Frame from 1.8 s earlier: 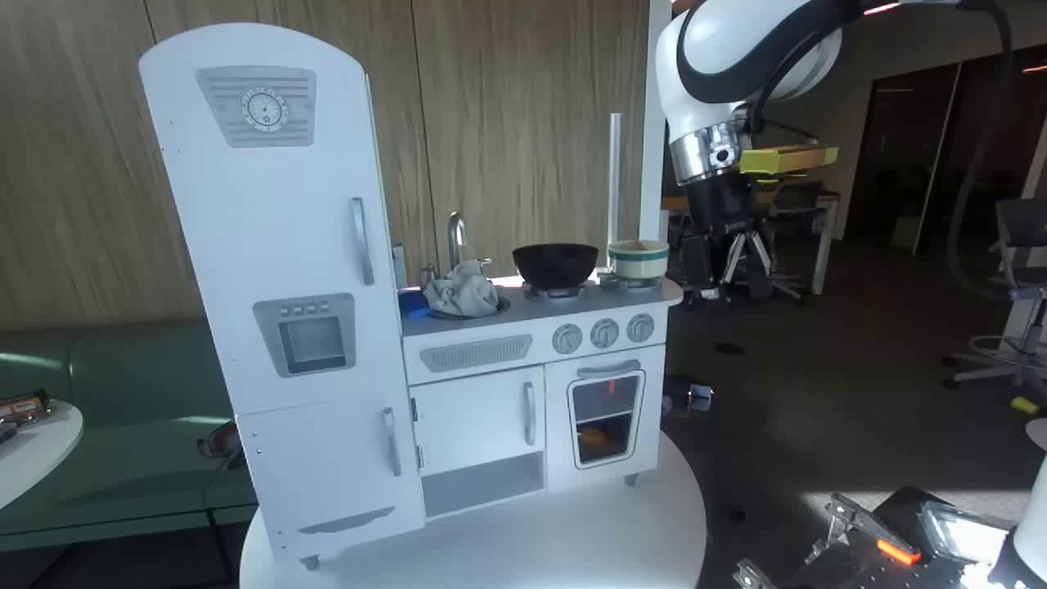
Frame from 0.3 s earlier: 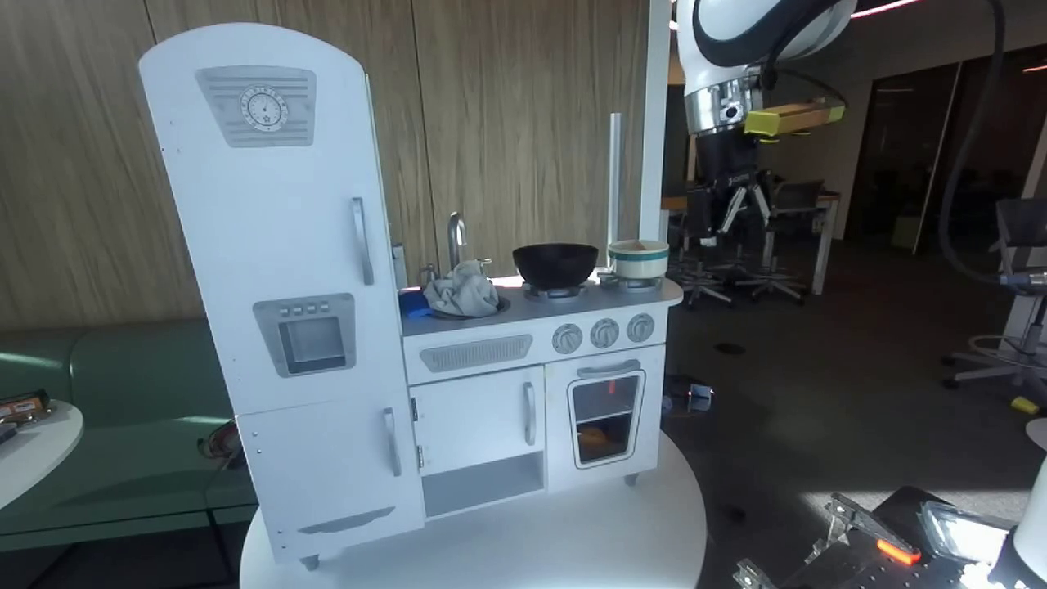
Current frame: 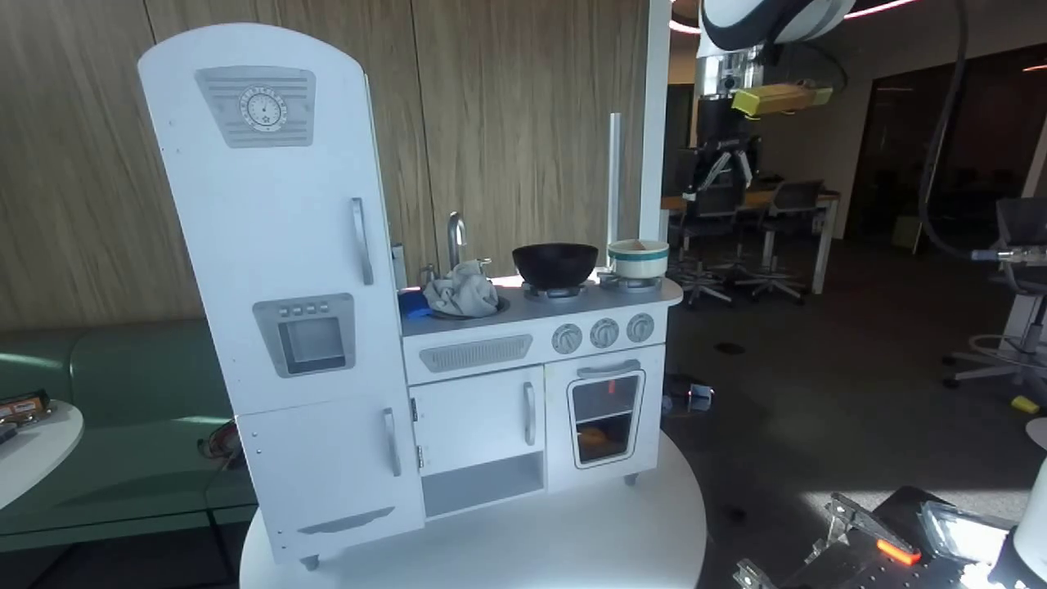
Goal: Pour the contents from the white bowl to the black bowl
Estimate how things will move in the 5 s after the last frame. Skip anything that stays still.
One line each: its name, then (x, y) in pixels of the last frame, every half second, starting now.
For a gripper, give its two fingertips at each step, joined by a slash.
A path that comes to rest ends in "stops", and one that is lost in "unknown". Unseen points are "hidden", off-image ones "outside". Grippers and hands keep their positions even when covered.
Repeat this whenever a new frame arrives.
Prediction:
gripper: (735, 204)/(695, 215) (698, 208)/(661, 218) (690, 219)/(656, 227) (682, 233)/(651, 238) (675, 238)/(649, 244) (673, 233)/(652, 241) (669, 237)/(653, 245) (664, 245)/(652, 251) (659, 247)/(657, 248) (658, 247)/(657, 247) (653, 237)/(652, 238)

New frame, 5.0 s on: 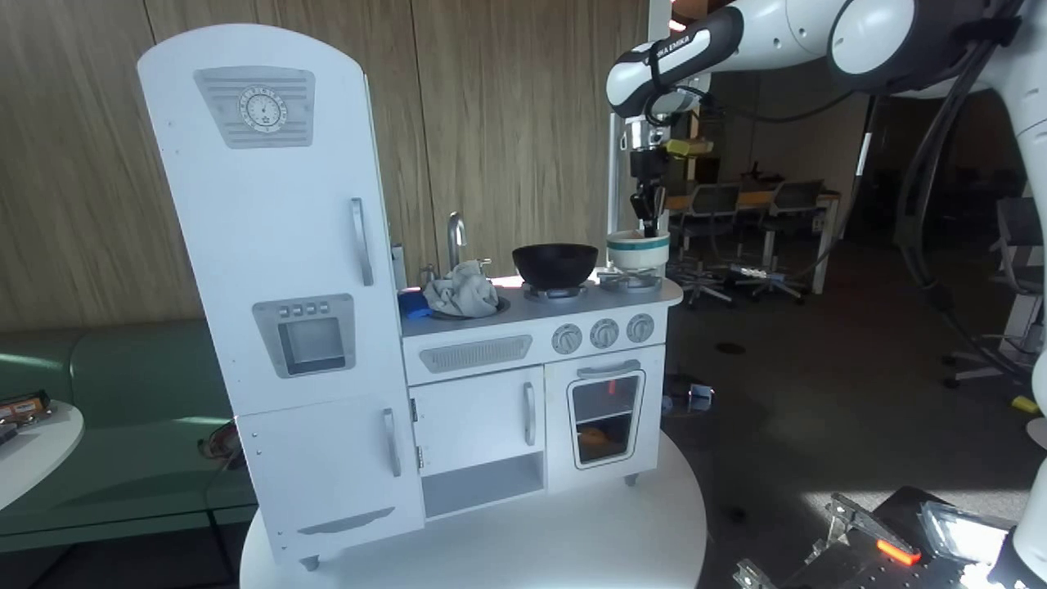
white bowl with teal stripe: (638, 250) (636, 232) (623, 218) (608, 204) (597, 194) (589, 192) (569, 194) (549, 195) (539, 190) (545, 200) (549, 199)
brown food pieces: hidden hidden hidden (605, 198) (595, 194) (586, 194) (565, 196) (544, 195) (532, 190) (535, 201) (538, 206)
gripper: (653, 237)/(652, 238) (649, 215)/(648, 216) (643, 186)/(642, 187) (617, 177)/(616, 179) (601, 167)/(600, 169) (590, 164)/(590, 166) (572, 168)/(572, 170) (541, 166)/(541, 168) (533, 158)/(533, 160) (536, 168)/(536, 170) (539, 167)/(540, 169)

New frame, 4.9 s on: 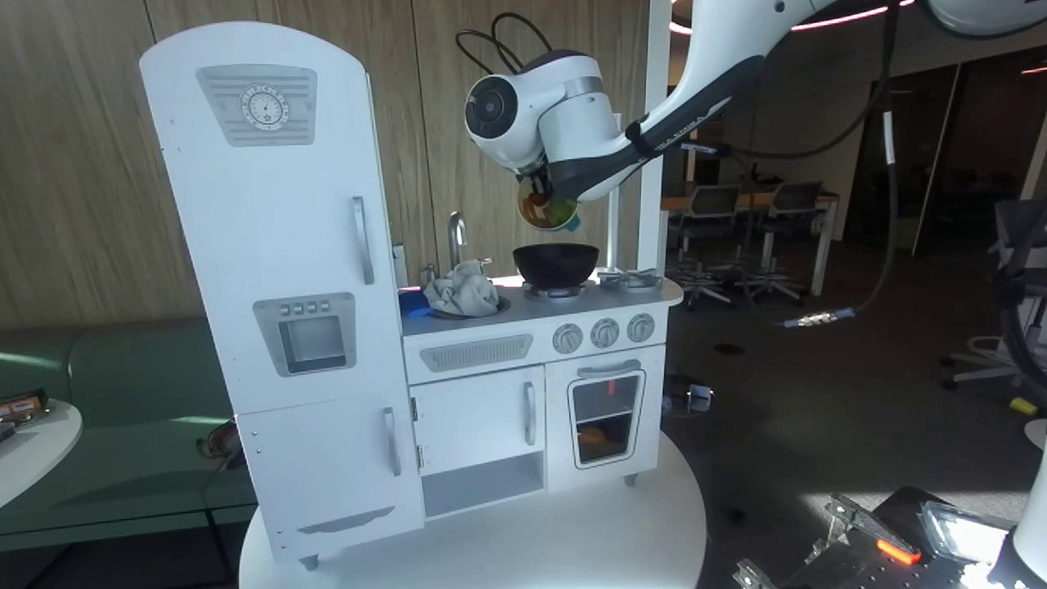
white bowl with teal stripe: (548, 200) (556, 195) (564, 189) (568, 196) (569, 187) (592, 176) (622, 175) (646, 186) (648, 216) (645, 233) (636, 245)
brown food pieces: (537, 203) (545, 224) (554, 245) hidden hidden hidden hidden hidden hidden hidden hidden
gripper: (540, 167)/(541, 169) (546, 170)/(547, 172) (549, 151)/(550, 153) (558, 158)/(558, 161) (567, 159)/(567, 162) (607, 131)/(606, 134) (641, 147)/(639, 149) (674, 164)/(672, 165) (675, 197)/(673, 198) (670, 215)/(668, 216) (660, 229)/(658, 230)

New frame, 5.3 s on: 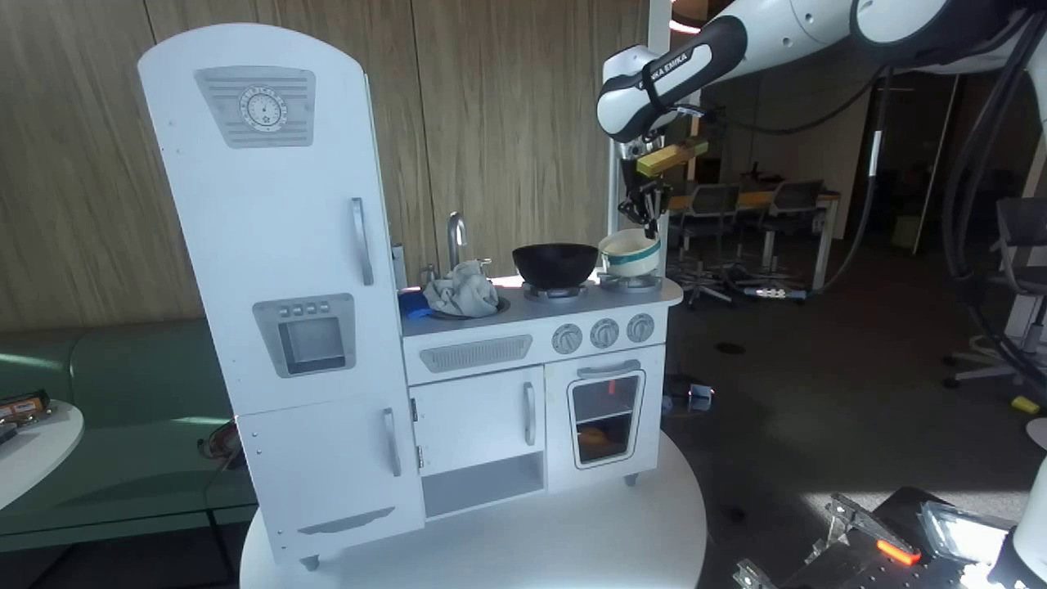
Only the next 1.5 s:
gripper: (654, 236)/(652, 237) (655, 239)/(648, 243) (663, 234)/(638, 245) (660, 218)/(628, 232)

